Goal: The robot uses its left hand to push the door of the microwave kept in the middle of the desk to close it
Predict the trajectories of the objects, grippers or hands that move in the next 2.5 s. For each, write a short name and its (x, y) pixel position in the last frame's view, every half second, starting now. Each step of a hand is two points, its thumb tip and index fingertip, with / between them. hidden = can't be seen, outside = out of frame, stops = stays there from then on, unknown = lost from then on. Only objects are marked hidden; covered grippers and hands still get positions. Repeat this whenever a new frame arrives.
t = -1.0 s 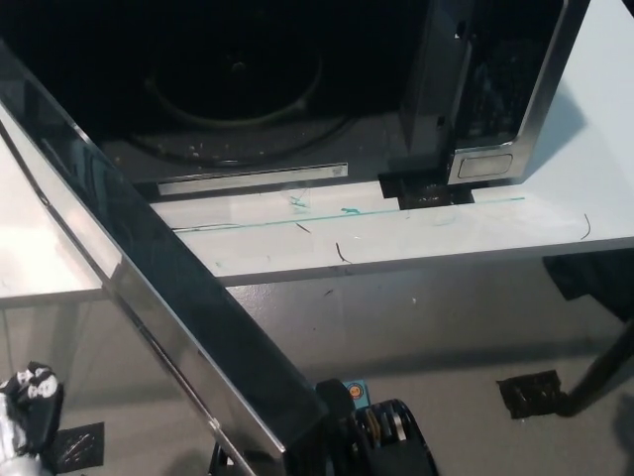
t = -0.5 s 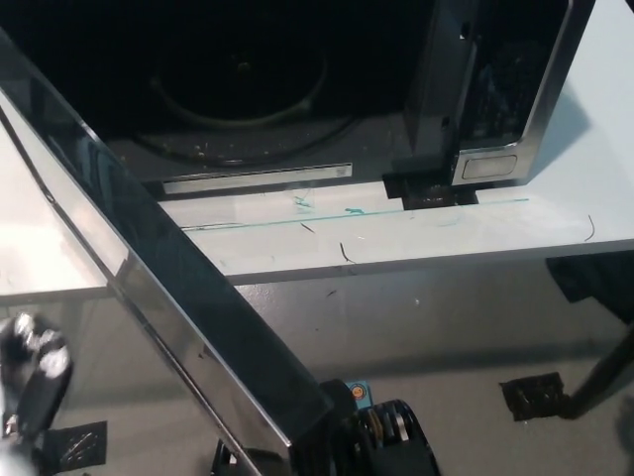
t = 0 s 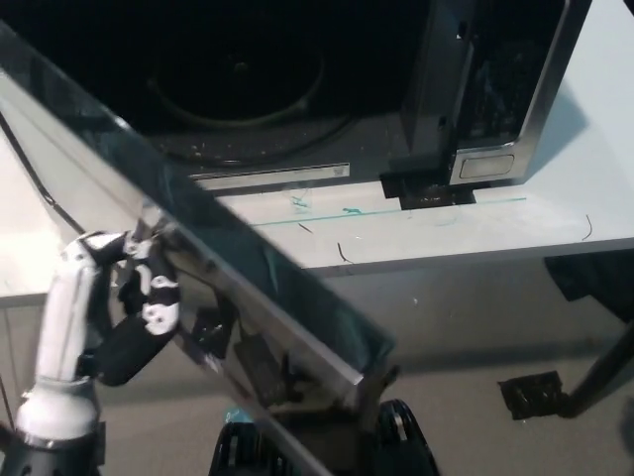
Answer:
microwave door: (188, 253) (239, 182) (245, 126) (230, 107) stops
left robot hand: (142, 246)/(135, 260) (188, 162)/(184, 180) (224, 106)/(219, 126) (209, 120)/(203, 141) (151, 216)/(149, 234) (121, 288)/(123, 303)

